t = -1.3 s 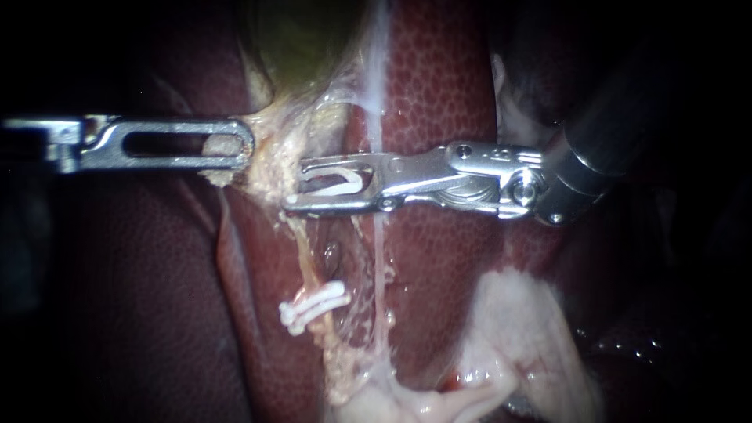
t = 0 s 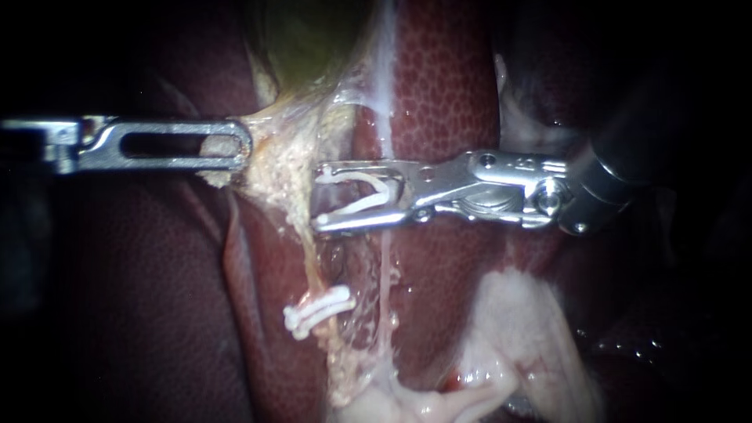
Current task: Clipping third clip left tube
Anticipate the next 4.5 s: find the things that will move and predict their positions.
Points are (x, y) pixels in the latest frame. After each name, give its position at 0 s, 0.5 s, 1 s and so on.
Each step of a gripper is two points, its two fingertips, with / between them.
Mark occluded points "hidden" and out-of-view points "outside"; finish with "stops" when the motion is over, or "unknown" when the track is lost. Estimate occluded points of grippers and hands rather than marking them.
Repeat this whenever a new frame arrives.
white surgical clip: (355, 199) (351, 228) (329, 251) (304, 271) (300, 270) (291, 281) (289, 275) (290, 270) (290, 261) (291, 260)
right gripper: (318, 168)/(313, 228) (315, 197)/(315, 258) (297, 222)/(292, 283) (270, 241)/(270, 302) (262, 243)/(266, 303) (254, 258)/(260, 314) (251, 250)/(257, 305) (251, 248)/(256, 299) (249, 257)/(253, 277) (250, 256)/(254, 274)

